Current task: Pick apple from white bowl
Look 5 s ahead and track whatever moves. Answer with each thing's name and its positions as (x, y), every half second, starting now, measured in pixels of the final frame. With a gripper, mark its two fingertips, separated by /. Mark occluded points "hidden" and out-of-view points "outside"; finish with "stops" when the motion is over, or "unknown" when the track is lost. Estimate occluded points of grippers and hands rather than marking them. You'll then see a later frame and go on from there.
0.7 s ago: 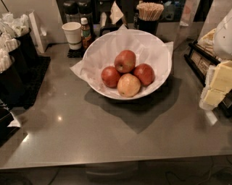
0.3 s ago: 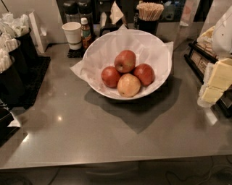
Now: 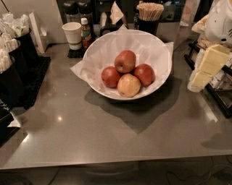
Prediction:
robot gripper with yellow fingers: (193, 89)/(193, 29) (170, 65)/(171, 18) (161, 56)/(164, 13) (155, 55)/(160, 15) (138, 56)/(146, 22) (135, 56)/(141, 27) (132, 56)/(137, 31) (126, 61)/(130, 44) (123, 67)/(127, 50) (123, 70)/(126, 53) (124, 68)/(128, 52)

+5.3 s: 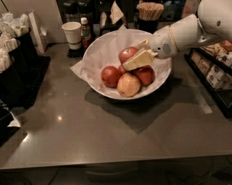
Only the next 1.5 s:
red apple with sticker: (130, 57) (138, 61) (145, 65) (150, 68)
robot gripper with yellow fingers: (125, 67)/(130, 51) (132, 73)/(138, 54) (138, 80)/(145, 57) (142, 84)/(149, 59)

